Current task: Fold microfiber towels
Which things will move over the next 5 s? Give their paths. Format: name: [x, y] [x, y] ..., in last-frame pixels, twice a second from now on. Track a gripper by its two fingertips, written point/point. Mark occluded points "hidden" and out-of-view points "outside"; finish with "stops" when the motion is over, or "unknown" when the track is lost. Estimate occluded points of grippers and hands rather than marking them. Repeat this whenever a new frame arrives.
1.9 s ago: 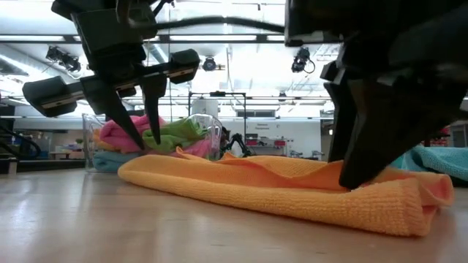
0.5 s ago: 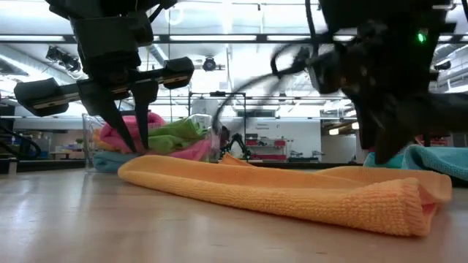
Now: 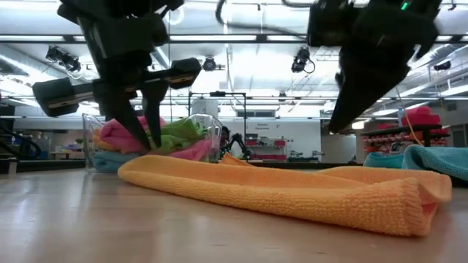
robot's left gripper: [160, 146]/[151, 149] [163, 148]/[156, 150] [163, 148]/[156, 150] [161, 149]/[155, 151] [161, 149]/[156, 150] [169, 165]/[156, 169] [165, 180]/[154, 184] stops
robot's right gripper: [331, 133]/[330, 134] [327, 169]/[329, 169] [330, 181]/[333, 182] [341, 166]/[342, 167] [341, 171]/[342, 170] [373, 173]/[374, 170] [270, 143]/[277, 145] [230, 161]/[239, 163] [222, 166]/[231, 167] [215, 158]/[222, 159] [211, 175]/[218, 175]

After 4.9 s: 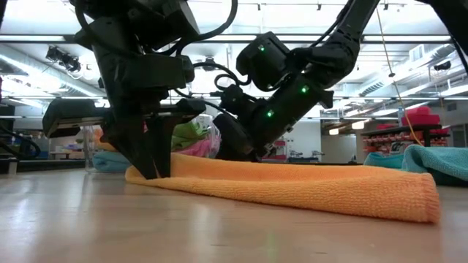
robot's right gripper: [210, 176]/[219, 176] [210, 171]/[213, 170] [232, 159]/[237, 158] [235, 150]/[241, 154] [266, 166]/[272, 171] [266, 161]/[272, 169] [247, 156]/[253, 165] [228, 161]/[235, 167] [228, 162]/[231, 165] [234, 164]/[236, 166] [240, 167]/[242, 168]

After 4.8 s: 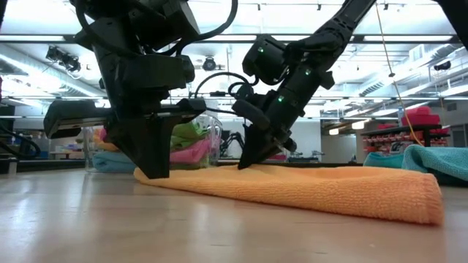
robot's left gripper: [166, 180]/[160, 182] [166, 180]/[159, 182] [161, 180]/[156, 181] [180, 155]/[176, 155] [205, 140]/[203, 139] [222, 126]/[222, 123] stops
robot's right gripper: [240, 167]/[242, 168] [247, 170]/[253, 172] [260, 123]/[262, 126] [331, 116]/[306, 118] [432, 161]/[382, 146] [448, 175]/[389, 152] [443, 172]/[383, 150] [441, 176]/[381, 154] [448, 201]/[388, 174] [445, 211]/[386, 182] [437, 210]/[408, 197]

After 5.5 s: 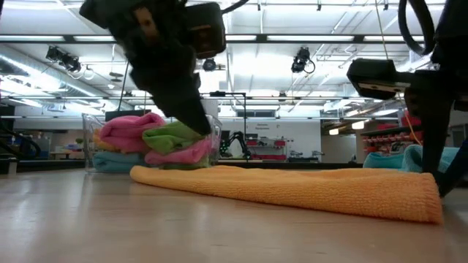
orange microfiber towel: [300, 189] [300, 189] [300, 189] [299, 189] [295, 188] [312, 190] [373, 197] [391, 197] [394, 186] [392, 178] [385, 177]
robot's left gripper: [208, 131]/[207, 129] [204, 123]/[204, 122] [204, 123]/[204, 122] [204, 123]/[204, 122] [205, 123]/[204, 122] [205, 123]/[204, 121] [218, 106]/[217, 103] stops
robot's right gripper: [436, 199]/[422, 194] outside/[467, 183] [452, 175]/[408, 162] [435, 208]/[386, 185] [389, 202]/[370, 193] [422, 202]/[420, 201] outside outside outside [422, 166]/[421, 166] [398, 165]/[384, 166]

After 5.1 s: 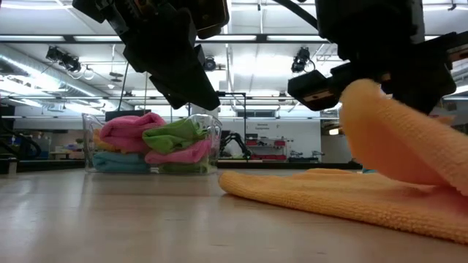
orange microfiber towel: [384, 178] [376, 187] [373, 191] [373, 191] [373, 191] [373, 191] [372, 193] [370, 192] [365, 187] [350, 182] [338, 182]
robot's left gripper: [216, 104]/[215, 102] [215, 104]/[215, 103] [214, 105]/[214, 103] [211, 109]/[210, 106] [211, 109]/[210, 106] [212, 109]/[211, 106] [211, 109]/[211, 107] [211, 108]/[211, 107] [211, 108]/[211, 107] [182, 120]/[181, 119] [178, 118]/[177, 117]
robot's right gripper: [397, 164]/[377, 165] [386, 151]/[347, 150] [359, 127]/[322, 123] [340, 137]/[301, 132] [341, 144]/[308, 141] [361, 184]/[324, 178] [355, 184]/[334, 180] [346, 180]/[339, 179] [343, 152]/[336, 150] [308, 145]/[303, 144] [292, 147]/[287, 146]

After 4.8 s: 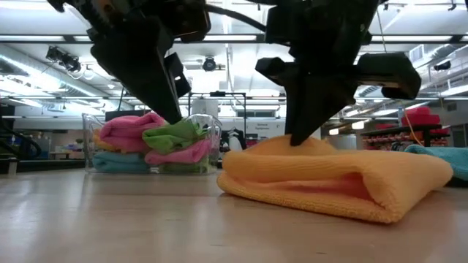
orange microfiber towel: [337, 180] [339, 185] [339, 185] [339, 186] [339, 186] [339, 186] [339, 186] [332, 180] [340, 180] [335, 179] [319, 179]
robot's left gripper: [178, 118]/[177, 116] [179, 118]/[177, 116] [179, 117]/[178, 116] [226, 97]/[224, 97] [224, 135]/[205, 146] [236, 147]/[208, 168] [281, 96]/[269, 101] [246, 181]/[241, 186] [236, 184]/[233, 188] [233, 187]/[230, 190] [229, 130]/[225, 132]
robot's right gripper: [292, 145]/[287, 143] [293, 158]/[288, 156] [300, 156]/[279, 148] [309, 131]/[287, 127] [348, 91]/[325, 94] [326, 37]/[325, 51] [308, 66]/[320, 78] [276, 139]/[290, 140] [291, 183]/[304, 176] [341, 154]/[347, 144] [340, 95]/[346, 101]

